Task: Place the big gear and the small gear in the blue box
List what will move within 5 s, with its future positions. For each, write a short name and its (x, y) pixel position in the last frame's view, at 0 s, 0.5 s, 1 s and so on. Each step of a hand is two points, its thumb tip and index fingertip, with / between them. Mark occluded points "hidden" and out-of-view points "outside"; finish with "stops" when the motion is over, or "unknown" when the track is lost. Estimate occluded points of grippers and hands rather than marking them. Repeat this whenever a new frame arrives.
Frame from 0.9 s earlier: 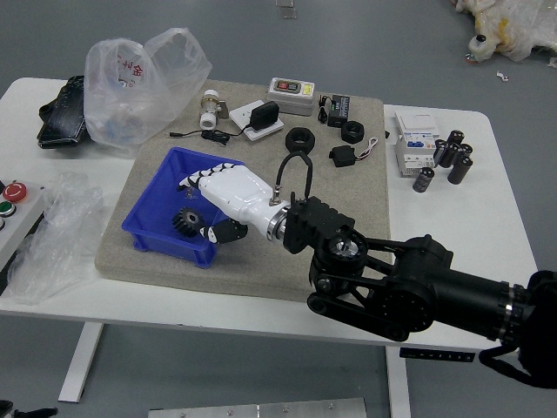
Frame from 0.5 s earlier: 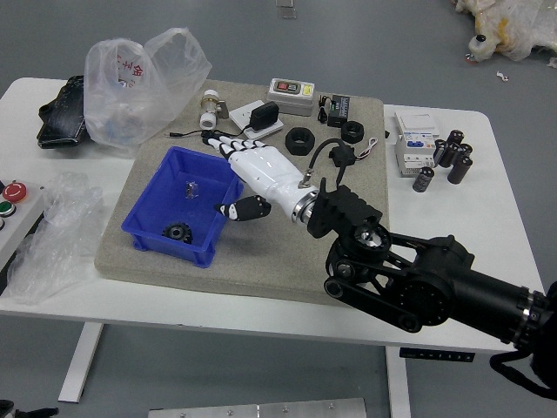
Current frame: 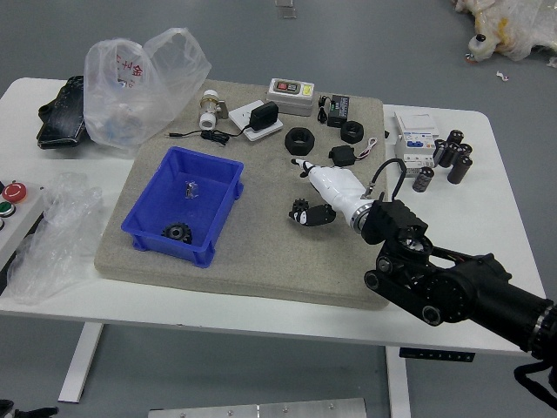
small black gear: (300, 207) (300, 207) (303, 206) (306, 206) (306, 206) (306, 206) (307, 204) (305, 194) (225, 193) (183, 209) (202, 213)
right robot hand: (290, 214)/(292, 161) (297, 223)/(298, 177) (308, 206)/(301, 197) (308, 172)/(298, 174) (292, 170)/(312, 119) (287, 201)/(302, 159) (293, 218)/(298, 189) (304, 206)/(298, 190) (225, 207)/(215, 189) (190, 232)/(172, 203) (184, 209)/(180, 147)

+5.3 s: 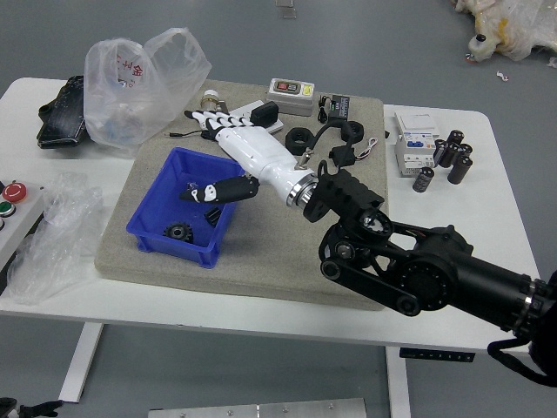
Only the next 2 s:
right robot hand: (181, 196)/(185, 113) (246, 111)/(274, 27) (323, 87)/(357, 26) (380, 151)/(410, 115) (375, 180)/(405, 147)
left robot hand: (63, 402)/(16, 402) (64, 401)/(17, 400) (67, 394)/(45, 407) (65, 385)/(56, 404) (59, 383)/(49, 401)

